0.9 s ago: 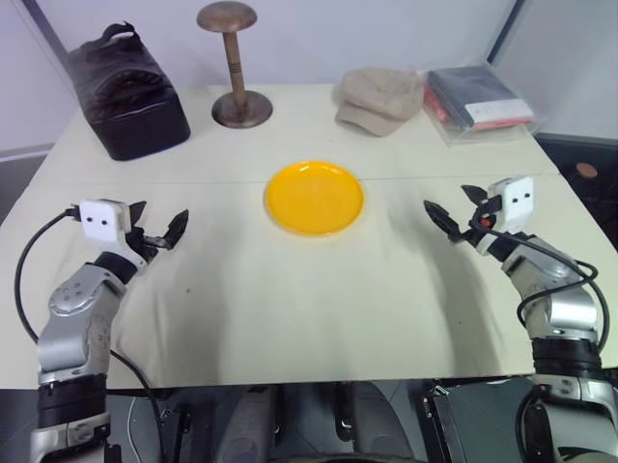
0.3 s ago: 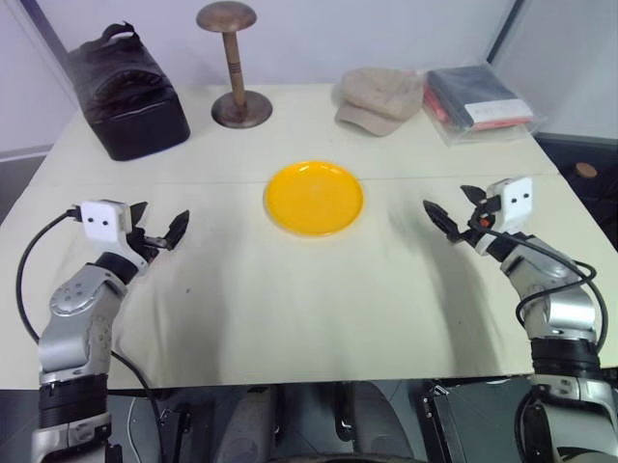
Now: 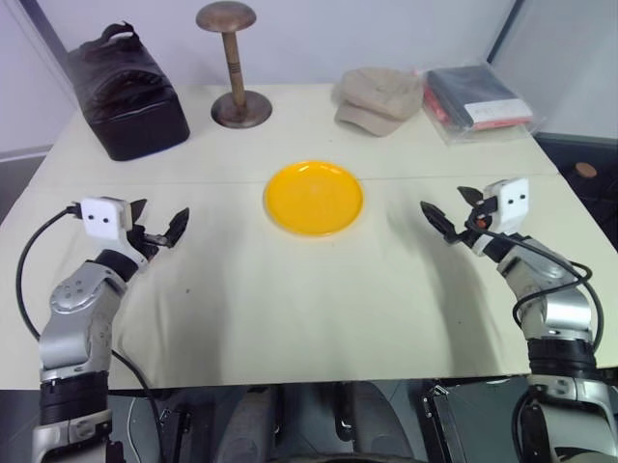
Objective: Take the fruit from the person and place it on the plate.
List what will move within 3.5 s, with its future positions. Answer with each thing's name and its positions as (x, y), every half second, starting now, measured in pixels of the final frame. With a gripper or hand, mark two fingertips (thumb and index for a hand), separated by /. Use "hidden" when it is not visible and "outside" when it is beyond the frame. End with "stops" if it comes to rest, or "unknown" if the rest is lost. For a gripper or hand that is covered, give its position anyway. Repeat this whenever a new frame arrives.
yellow banana: hidden hidden (612, 110) (489, 124) (441, 129) (436, 123) (380, 128) (312, 166)
left gripper: (147, 199)/(189, 207) (148, 200)/(189, 208) (150, 200)/(190, 208) (170, 189)/(206, 205) (216, 170)/(243, 198) (240, 163)/(264, 197) (227, 181)/(250, 213) (216, 191)/(243, 221)
right gripper: (420, 201)/(457, 187) (418, 202)/(455, 188) (419, 201)/(457, 186) (419, 201)/(456, 186) (410, 169)/(451, 154) (396, 148)/(421, 143) (351, 166)/(372, 159) (301, 199)/(317, 179)
person's hand: outside outside outside (450, 90)/(434, 101) (451, 90)/(435, 99) (456, 85)/(440, 93) (477, 73)/(474, 97) (596, 198)/(602, 203)

